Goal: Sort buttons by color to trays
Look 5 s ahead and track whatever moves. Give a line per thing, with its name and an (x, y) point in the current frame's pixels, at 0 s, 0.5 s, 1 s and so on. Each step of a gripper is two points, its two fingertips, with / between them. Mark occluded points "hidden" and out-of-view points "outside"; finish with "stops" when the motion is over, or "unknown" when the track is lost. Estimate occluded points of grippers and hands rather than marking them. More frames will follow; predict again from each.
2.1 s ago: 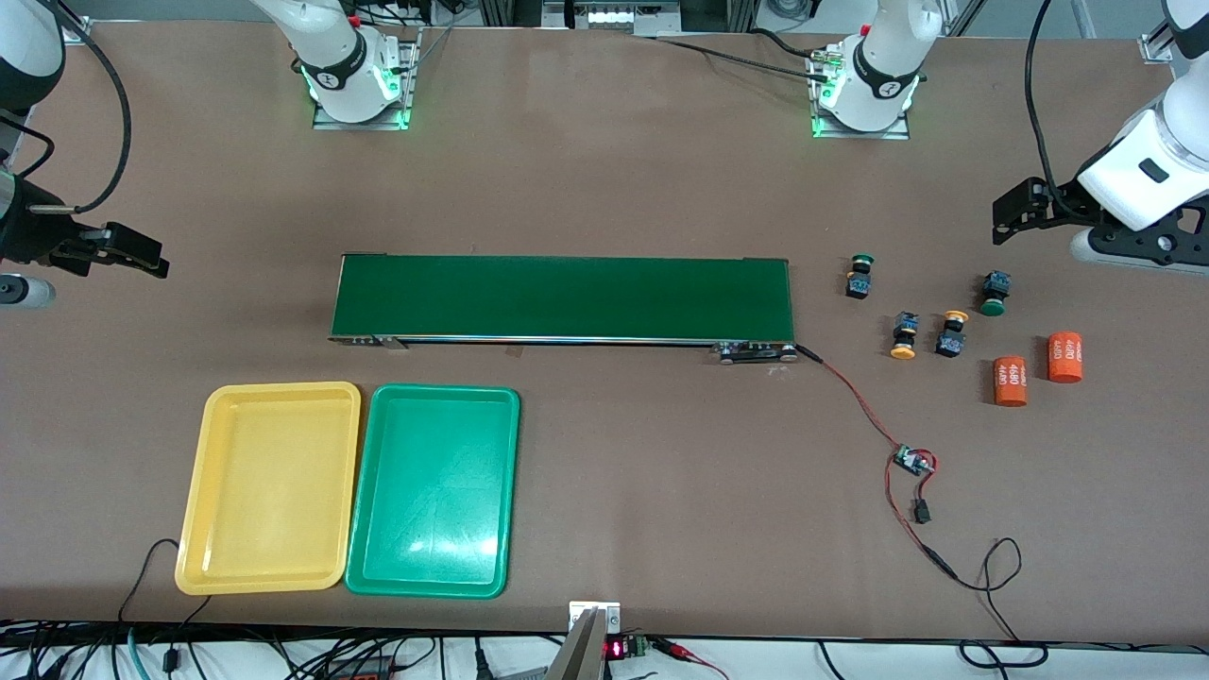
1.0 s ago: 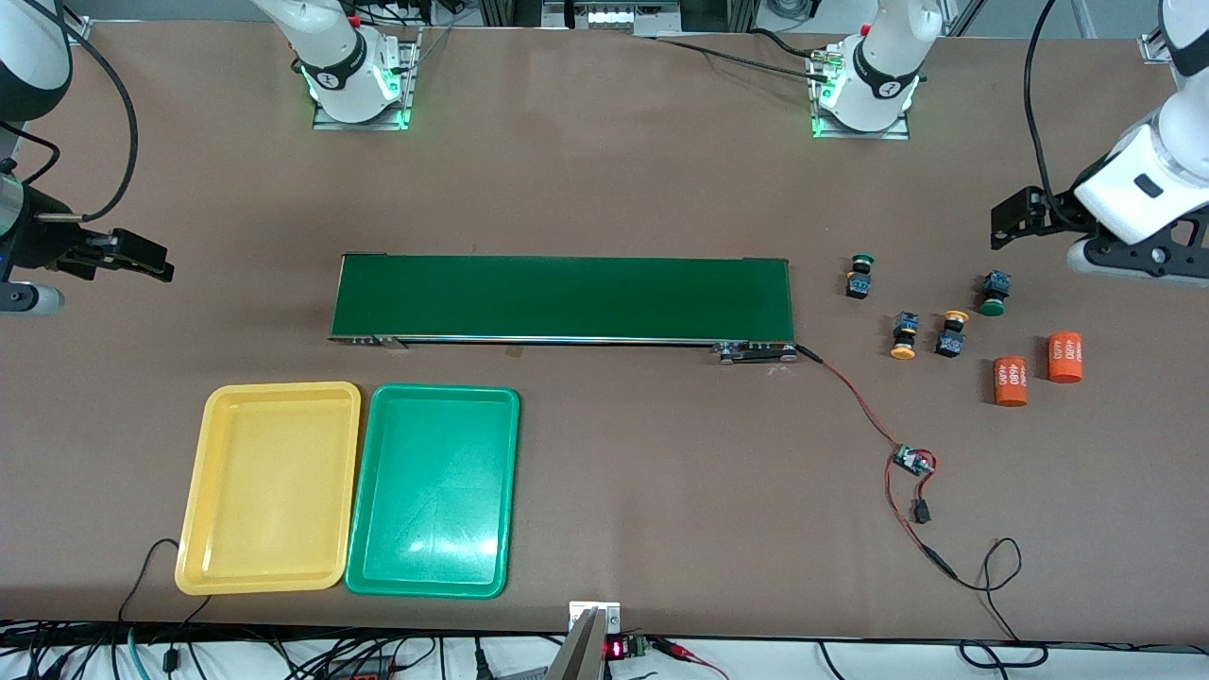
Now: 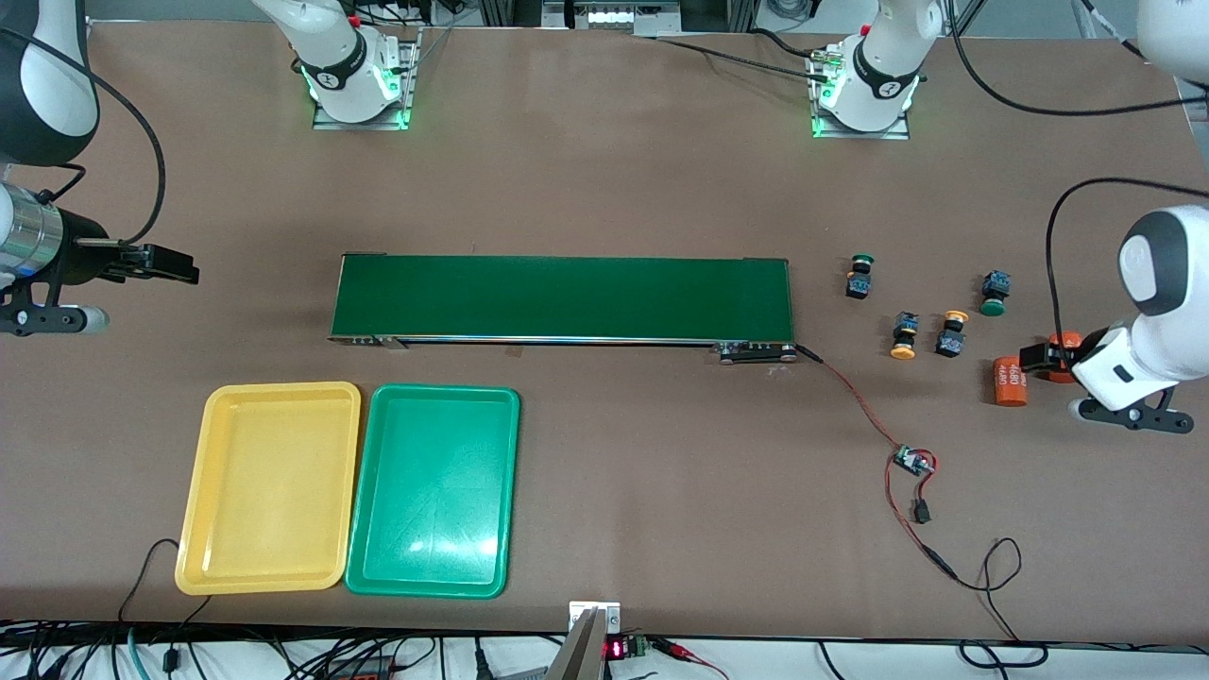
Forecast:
orange cylinder: (1011, 382) (1011, 382) (1011, 382) hidden hidden hidden (750, 302) (743, 302) (727, 304) (714, 302) (702, 299)
robot's left gripper: (1025, 366)/(1088, 374) (997, 381)/(1053, 390) (990, 378)/(1030, 385) (984, 373)/(1011, 380) (925, 314)/(948, 334) (797, 295)/(807, 322) (749, 290)/(753, 316) (740, 290)/(744, 323) (786, 286)/(800, 337) (855, 291)/(904, 332) (956, 343)/(1022, 375)

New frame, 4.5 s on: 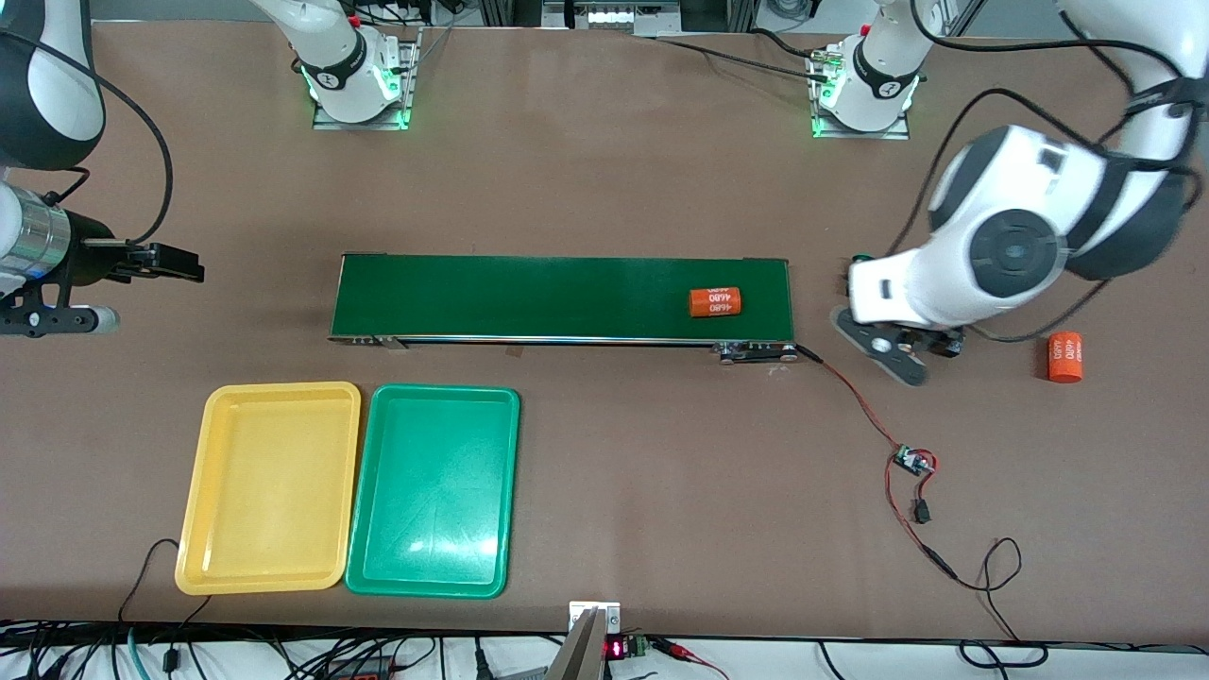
orange cylinder: (714, 302) (702, 299) (690, 296) (679, 295) (668, 295) (657, 295) (646, 295) (635, 295) (624, 295) (613, 295) (602, 295)
robot's left gripper: (857, 292)/(907, 333) (957, 343)/(1023, 375) (942, 345)/(1007, 349) (902, 342)/(955, 341) (879, 334)/(928, 335) (883, 335)/(932, 333) (881, 333)/(908, 332) (890, 342)/(909, 341) (851, 336)/(871, 338) (731, 293)/(749, 293) (700, 286)/(720, 286)

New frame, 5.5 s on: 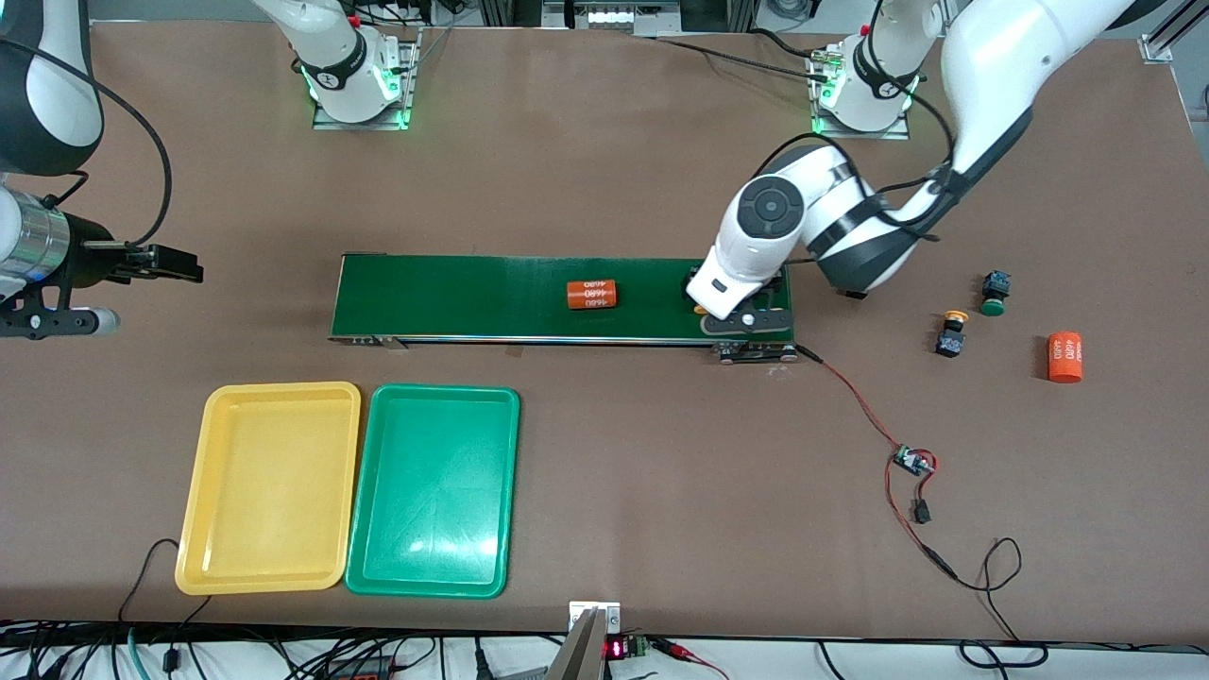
orange cylinder: (591, 295) (581, 295) (568, 295) (556, 295) (545, 295) (533, 294) (522, 293) (510, 293) (500, 293) (489, 293) (477, 293)
yellow push button: (701, 291) (692, 291) (680, 291) (667, 291) (656, 291) (644, 291) (634, 291) (624, 290) (613, 289) (601, 289) (590, 289)
yellow push button: (952, 334) (952, 334) (952, 334) (952, 334) (952, 334) (934, 337) (886, 329) hidden hidden (708, 295) (700, 295)
robot's left gripper: (702, 299)/(754, 295) (821, 330)/(878, 324) (931, 340)/(986, 344) (931, 343)/(980, 353) (934, 341)/(957, 346) (929, 352)/(952, 358) (812, 326)/(835, 329) (722, 302)/(744, 303) (705, 311)/(737, 311) (726, 311)/(781, 309) (869, 332)/(930, 332)
robot's right gripper: (132, 277)/(198, 276) (138, 275)/(203, 273) (168, 256)/(230, 254) (191, 233)/(250, 233) (247, 235)/(307, 233) (313, 243)/(373, 243) (378, 261)/(437, 265) (391, 262)/(449, 266) stops

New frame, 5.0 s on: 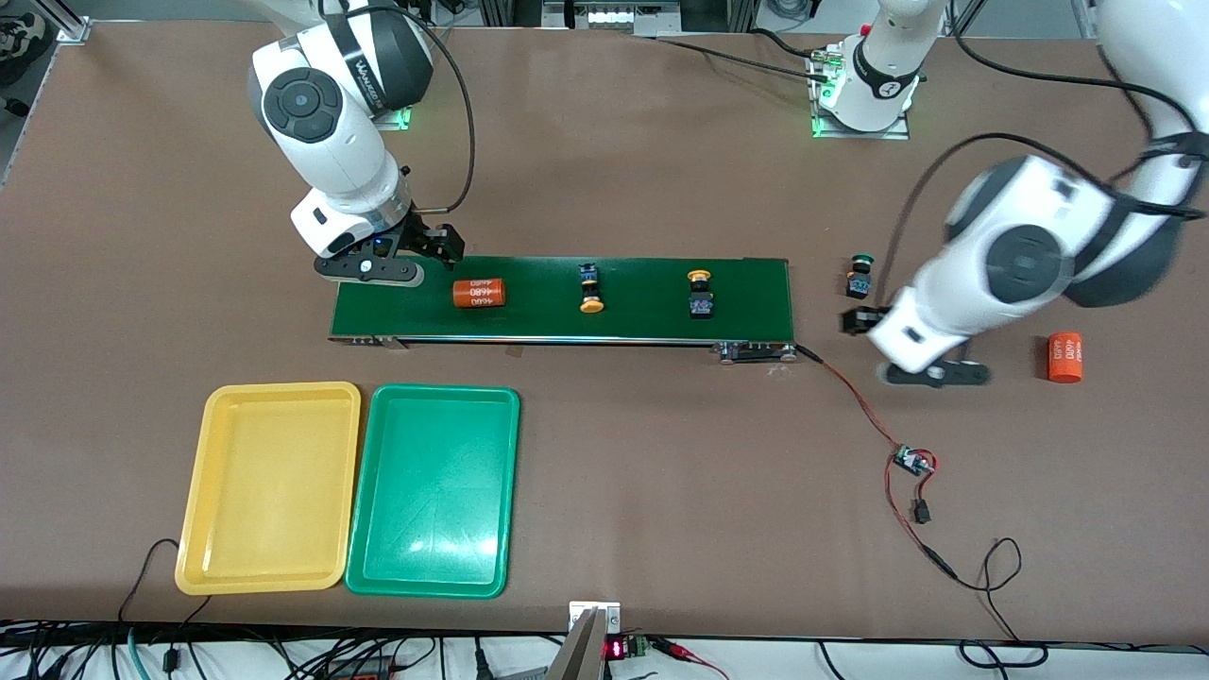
orange cylinder: (478, 293) (467, 293) (455, 293) (444, 293) (434, 293) (423, 293) (413, 293) (402, 293) (393, 291) (382, 291) (372, 291)
orange cylinder: (1065, 357) hidden (1065, 357) (1065, 359) (1047, 369) (970, 372) (882, 363) (773, 324) (723, 297) (718, 300) (704, 297)
yellow push button: (591, 289) (579, 289) (568, 289) (557, 289) (548, 289) hidden hidden hidden (341, 356) (254, 384) (244, 407)
yellow push button: (701, 295) (688, 295) (678, 295) (667, 295) (655, 294) (645, 293) (635, 293) (624, 293) (614, 293) (605, 293) (595, 293)
robot's left gripper: (858, 330)/(918, 330) (994, 347)/(1052, 347) (1046, 354)/(1101, 362) (1037, 353)/(1070, 360) (1048, 375)/(1075, 386) (993, 375)/(1011, 399) (871, 347)/(875, 375) (777, 302)/(779, 329) (727, 278)/(729, 305) (742, 278)/(748, 329) (797, 279)/(832, 325)
robot's right gripper: (390, 261)/(448, 266) (418, 259)/(474, 267) (476, 266)/(530, 271) (490, 270)/(543, 273) (498, 275)/(550, 277) (503, 283)/(553, 285) (514, 294)/(533, 295) (480, 310)/(498, 311) (322, 362)/(342, 362) (246, 394)/(265, 392) (229, 423)/(248, 422)

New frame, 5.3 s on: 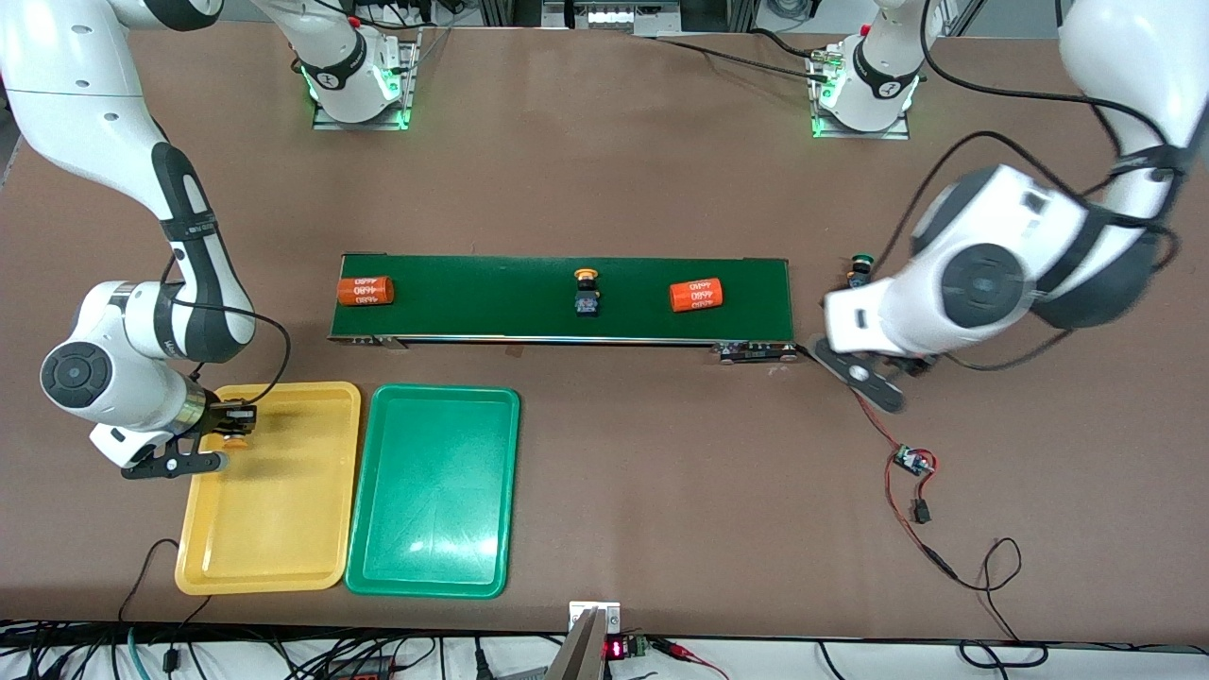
orange cylinder: (365, 291) (354, 291) (346, 293) (326, 306) (304, 336) (295, 340) stops
orange cylinder: (695, 295) (686, 295) (675, 295) (665, 295) (654, 295) (643, 295) (631, 295) (620, 295) (608, 295) (597, 295) (586, 294)
yellow push button: (587, 293) (576, 293) (566, 293) (555, 293) (545, 293) (534, 291) (523, 291) (511, 291) (498, 291) hidden hidden
green push button: (859, 276) (859, 276) (859, 276) (859, 276) (859, 276) (859, 276) (859, 274) (845, 280) hidden (712, 291) (706, 291)
robot's left gripper: (841, 321)/(892, 360) (904, 363)/(971, 377) (938, 356)/(996, 346) (895, 312)/(953, 307) (860, 289)/(911, 291) (839, 285)/(885, 291) (846, 284)/(866, 287) (853, 294)/(875, 298) (741, 292)/(762, 297) (702, 299)/(733, 305) (781, 290)/(839, 292)
robot's right gripper: (227, 429)/(247, 428) (208, 432)/(258, 428) (229, 392)/(287, 391) (312, 319)/(368, 319) (390, 275)/(445, 280) (434, 266)/(487, 272) (458, 271)/(509, 277) (464, 282)/(514, 289) (462, 293)/(512, 299) (461, 302)/(503, 307) (467, 311)/(488, 313)

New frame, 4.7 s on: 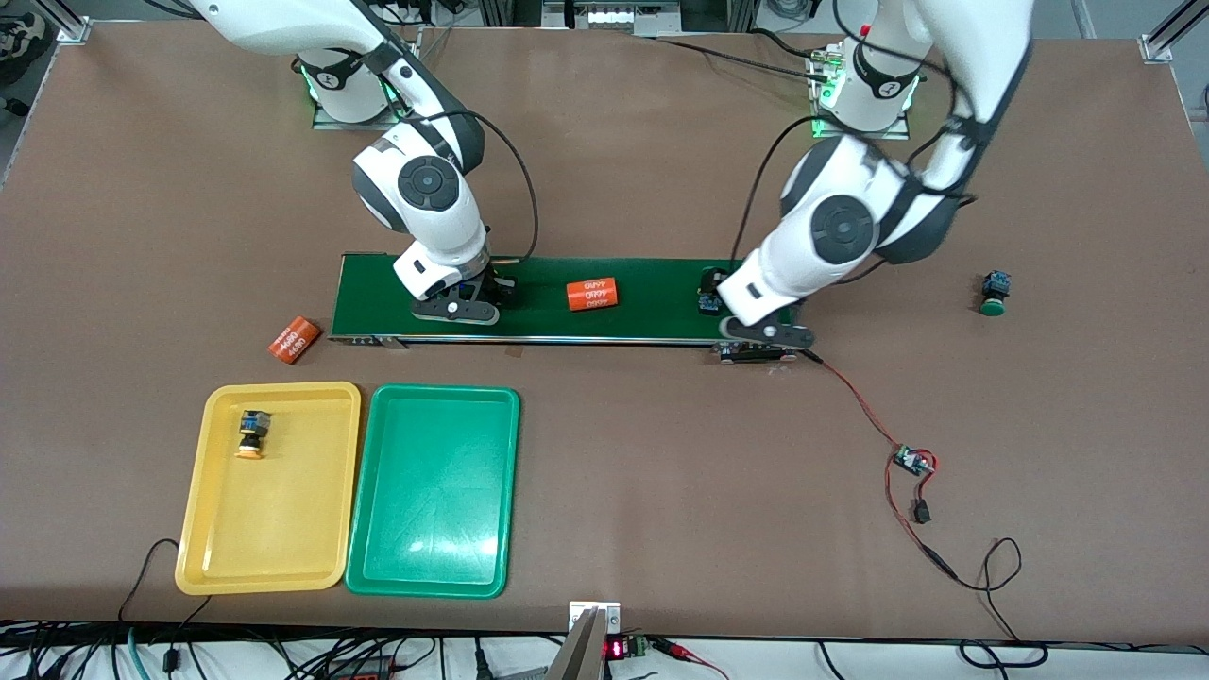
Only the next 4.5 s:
orange cylinder: (591, 295) (581, 293) (568, 293) (557, 293) (545, 293) (533, 293) (522, 293) (511, 293) (500, 293) (489, 293)
yellow push button: hidden hidden (325, 385) (291, 399) (269, 417) (274, 425) (285, 429) stops
green push button: (712, 291) (700, 291) (687, 291) (676, 291) (664, 291) (653, 291) (642, 291) (630, 291) (619, 291) (608, 291)
green push button: (994, 293) (994, 293) (994, 293) (994, 293) (994, 293) (987, 298) (977, 306) (826, 297) hidden (720, 297)
robot's left gripper: (712, 295)/(761, 303) (855, 297)/(915, 300) (967, 288)/(1025, 294) (983, 287)/(1034, 298) (976, 289)/(1024, 302) (983, 283)/(1004, 290) (963, 293)/(985, 302) (810, 293)/(833, 300) (715, 278)/(738, 281) (713, 289)/(751, 293)
robot's right gripper: (471, 305)/(494, 308) (443, 333)/(465, 336) (348, 379)/(373, 381) (274, 409)/(299, 410) (248, 433)/(272, 433) (258, 438)/(282, 437) (250, 438)/(298, 437) (262, 419)/(318, 418) (320, 338)/(376, 341) (391, 288)/(447, 291)

